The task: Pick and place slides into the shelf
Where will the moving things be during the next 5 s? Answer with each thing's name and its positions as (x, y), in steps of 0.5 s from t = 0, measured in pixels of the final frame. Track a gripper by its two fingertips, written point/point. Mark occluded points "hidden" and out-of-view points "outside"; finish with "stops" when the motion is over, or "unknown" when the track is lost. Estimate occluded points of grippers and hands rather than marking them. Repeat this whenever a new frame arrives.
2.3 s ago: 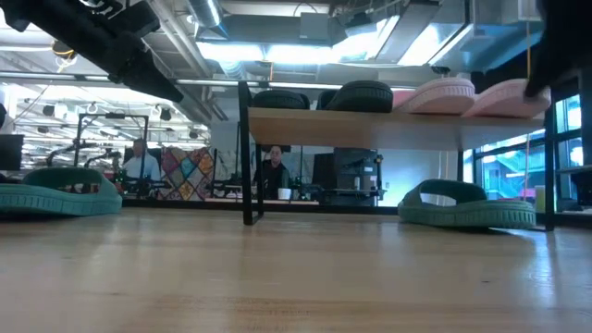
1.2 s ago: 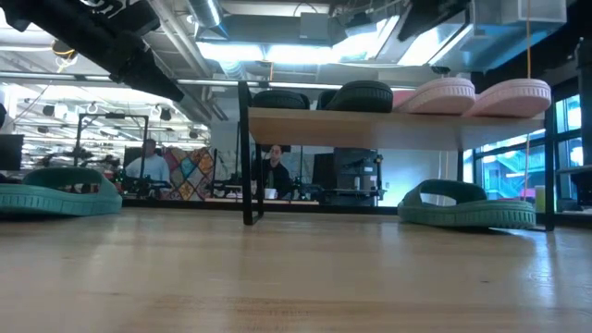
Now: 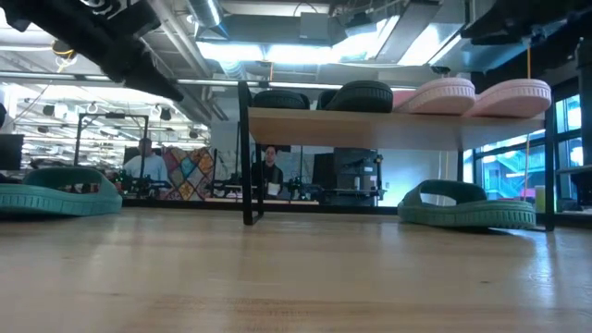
green slide sandal: (58, 194) (58, 194) (58, 194) (58, 194) (60, 190) (64, 179) (76, 156) (121, 85) (124, 52) (214, 18) (271, 54)
robot's left gripper: (183, 97)/(184, 98) (177, 104)/(173, 110) (162, 118)/(148, 126) (120, 148)/(104, 153) (102, 172)/(86, 180) (100, 178)/(94, 182) (111, 154)/(110, 154) (155, 98)/(155, 98) (151, 38)/(151, 37) outside (296, 54)/(296, 54)
robot's right gripper: (459, 36)/(468, 42) (460, 47)/(469, 52) (457, 51)/(466, 56) (450, 59)/(459, 64) (448, 62)/(457, 66) (448, 63)/(457, 66) (448, 62)/(457, 66) (450, 68)/(459, 71) (452, 73)/(460, 76) (452, 74)/(461, 77) (457, 85)/(466, 87)

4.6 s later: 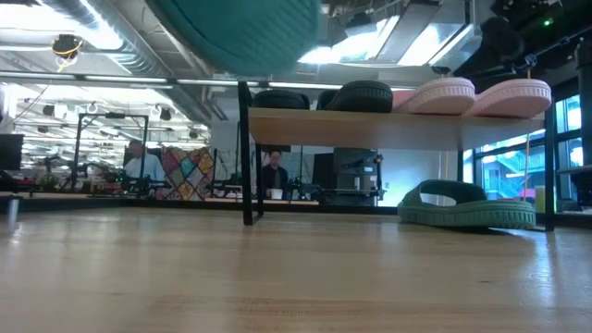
green slide sandal: (237, 11) (279, 65) (318, 110) (331, 127) (344, 142) (333, 163) (319, 182) (324, 187) (330, 192) (334, 196) (338, 199)
robot's left gripper: outside (310, 68)/(310, 68) (345, 121)/(345, 121) (344, 129)/(344, 130) (344, 149)/(344, 149) (351, 166)/(351, 166) (341, 161)/(341, 161) (338, 155)/(338, 155) (339, 162)/(341, 167) (341, 165)/(345, 171) (338, 159)/(343, 173)

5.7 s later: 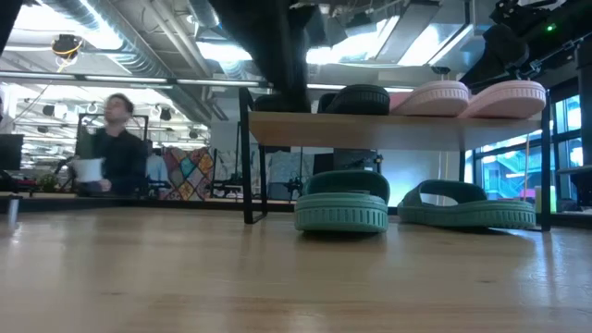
green slide sandal: (342, 203) (342, 203) (342, 203) (365, 203) stops
robot's left gripper: (304, 105)/(288, 89) (300, 216)/(280, 212) (308, 232)/(302, 236) (352, 209)/(359, 212) (357, 203)/(366, 206) (357, 203)/(366, 206) (369, 157)/(378, 155) (334, 11)/outside (246, 37)/(252, 26) (224, 89)/(230, 82) (198, 82)/(203, 74)

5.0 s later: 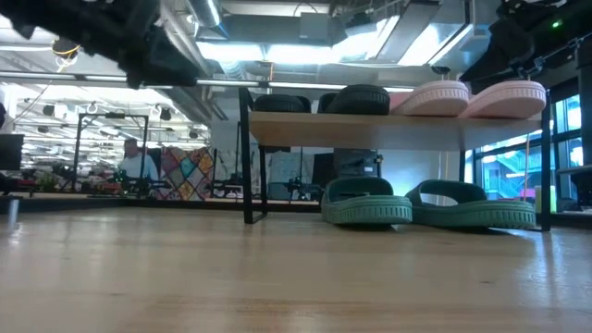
robot's left gripper: (198, 82)/(203, 74) (177, 74)/(179, 64) (157, 57)/(155, 45) (149, 48)/(141, 32) (163, 82)/(158, 70) (165, 91)/(165, 83) stops
robot's right gripper: (459, 82)/(467, 85) (486, 49)/(493, 56) (497, 37)/(502, 47) (497, 37)/(502, 47) (497, 37)/(502, 47) (484, 51)/(488, 60) (464, 54)/(471, 62) (460, 73)/(468, 79) (459, 77)/(469, 82) (464, 65)/(476, 67) (460, 53)/(468, 55)

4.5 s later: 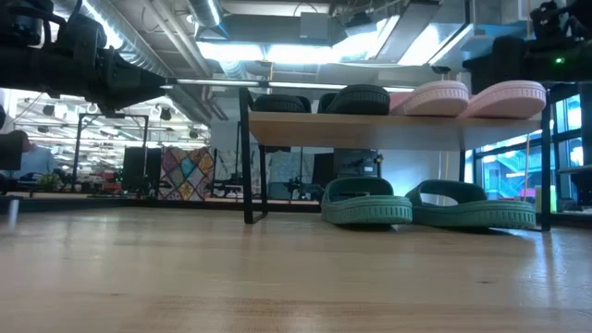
robot's right gripper: (464, 65)/(476, 67) (460, 53)/(468, 55) (463, 40)/(471, 42) (466, 49)/(477, 51) (463, 69)/(474, 71) (459, 85)/(470, 88) (458, 93)/(469, 94) stops

